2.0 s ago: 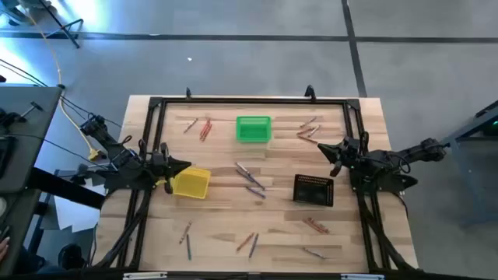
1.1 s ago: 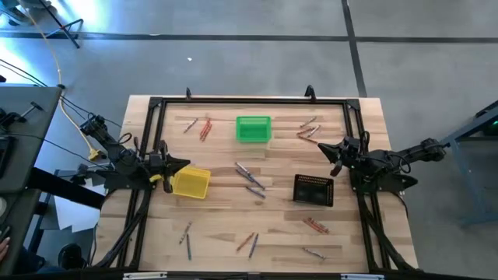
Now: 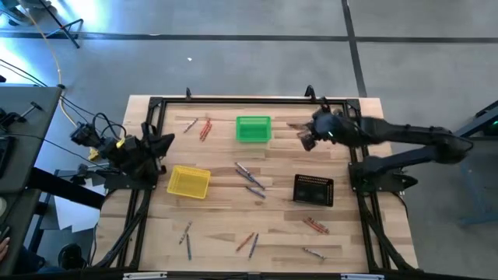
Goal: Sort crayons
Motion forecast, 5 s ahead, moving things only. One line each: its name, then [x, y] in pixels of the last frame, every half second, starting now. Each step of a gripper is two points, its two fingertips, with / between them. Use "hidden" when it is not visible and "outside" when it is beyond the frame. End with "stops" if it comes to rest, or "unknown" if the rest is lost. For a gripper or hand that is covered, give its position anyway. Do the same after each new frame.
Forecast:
robot's left gripper: [174, 135]/[174, 135] [175, 132]/[175, 132] [178, 133]/[178, 134] [169, 133]/[169, 133] [164, 131]/[165, 131] stops
robot's right gripper: [306, 124]/[306, 124] [307, 130]/[308, 130] [304, 138]/[308, 135] [306, 141]/[310, 138] [309, 141]/[313, 138] [309, 138]/[313, 135] [308, 139]/[312, 136] [311, 145]/[315, 142] [313, 143]/[314, 143] [312, 143]/[312, 143] [308, 152]/[308, 152]

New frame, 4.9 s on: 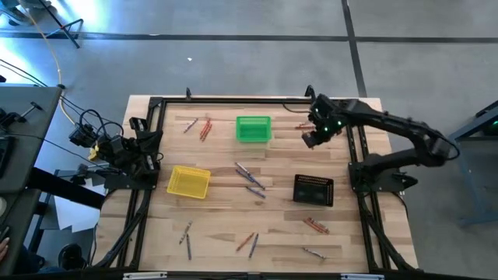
orange crayon: [308, 141] hidden hidden hidden hidden [312, 191] stops
robot's right gripper: [309, 145]/[309, 145] [312, 190]/[312, 190] [313, 196]/[314, 195] [311, 192]/[312, 191] [310, 194]/[313, 192] [304, 176]/[307, 173] [319, 147]/[322, 145] [317, 131]/[319, 128] stops

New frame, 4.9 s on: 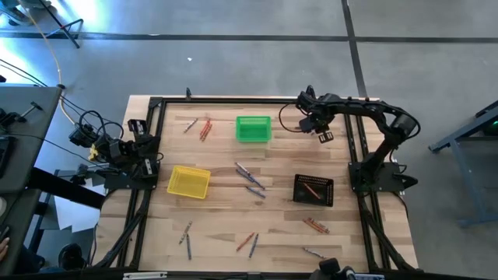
pink crayon with white wrapper: [317, 128] [317, 128] hidden hidden hidden hidden hidden hidden hidden [252, 131] [252, 131]
robot's right gripper: [319, 128]/[318, 124] [319, 130]/[318, 127] [319, 131]/[319, 129] [324, 136]/[324, 136] [300, 121]/[300, 121] [252, 112]/[252, 112] [245, 123]/[245, 123] [250, 125]/[250, 125] [253, 127]/[253, 127] [253, 129]/[254, 126] [263, 129]/[265, 125]

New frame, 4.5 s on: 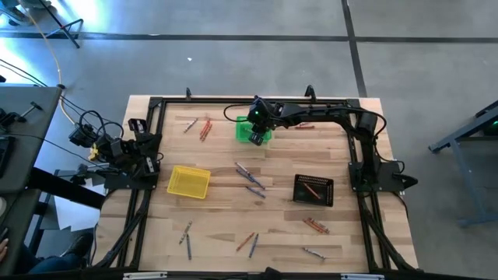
robot's left gripper: [162, 135]/[162, 136] [162, 135]/[162, 136] [162, 135]/[162, 136] [161, 136]/[161, 136] [161, 137]/[161, 137] [163, 138]/[163, 139] [164, 139]/[164, 140] [164, 139]/[164, 140] [164, 139]/[164, 140] [169, 136]/[169, 136] [192, 143]/[192, 143]
robot's right gripper: [253, 129]/[254, 126] [263, 129]/[265, 125] [261, 160]/[262, 156] [258, 176]/[260, 172] [260, 182]/[263, 178] [255, 184]/[257, 180] [257, 187]/[259, 183] [259, 186]/[260, 184] [261, 183]/[261, 183] [257, 151]/[257, 151] [252, 137]/[252, 137]

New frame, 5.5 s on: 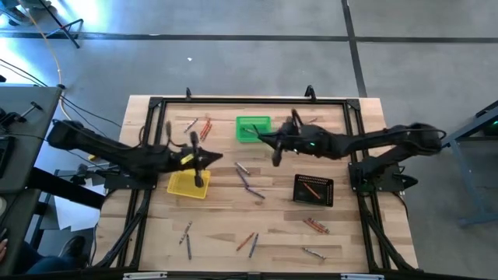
blue crayon: [258, 134] [259, 147] [258, 149] [252, 155] [247, 160] [244, 163] stops
blue-violet crayon: [255, 192] [255, 192] [255, 192] [255, 192] [255, 192] [255, 192] [255, 192] [255, 192] hidden [253, 181] [253, 182]
robot's left gripper: [224, 157]/[224, 158] [234, 146]/[234, 146] [238, 145]/[239, 150] [239, 148]/[240, 152] [240, 150]/[241, 155] [241, 152]/[242, 157] [241, 153]/[242, 158] [241, 154]/[242, 159] [238, 153]/[238, 158] [229, 147]/[229, 153] [227, 149]/[228, 154]
robot's right gripper: [259, 137]/[259, 137] [260, 149]/[260, 148] [259, 153]/[260, 150] [259, 153]/[260, 151] [260, 155]/[260, 152] [263, 161]/[264, 159] [269, 181]/[270, 179] [258, 194]/[259, 192] [258, 197]/[259, 195] [258, 196]/[259, 194] [257, 188]/[256, 186]

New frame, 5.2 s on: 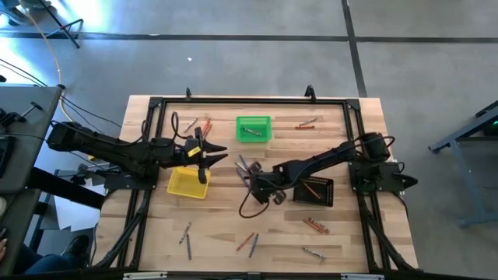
blue-violet crayon: [253, 182] [253, 182] [253, 182] hidden hidden [256, 187] [270, 211] [281, 235] [286, 249] [287, 251] [285, 247]
robot's left gripper: [227, 150]/[228, 155] [227, 150]/[228, 155] [227, 150]/[228, 155] [227, 151]/[228, 156] [227, 151]/[228, 156] [227, 151]/[228, 156] [227, 152]/[228, 157] [227, 152]/[228, 157] [227, 153]/[228, 157] [227, 154]/[227, 159] [224, 164]/[224, 169]
robot's right gripper: [257, 185]/[256, 183] [254, 178]/[253, 177] [253, 179]/[252, 177] [254, 181]/[253, 180] [256, 184]/[256, 183] [259, 184]/[259, 184] [259, 176]/[259, 176] [262, 174]/[262, 174] [271, 179]/[271, 179] [270, 188]/[270, 188] [269, 187]/[269, 187]

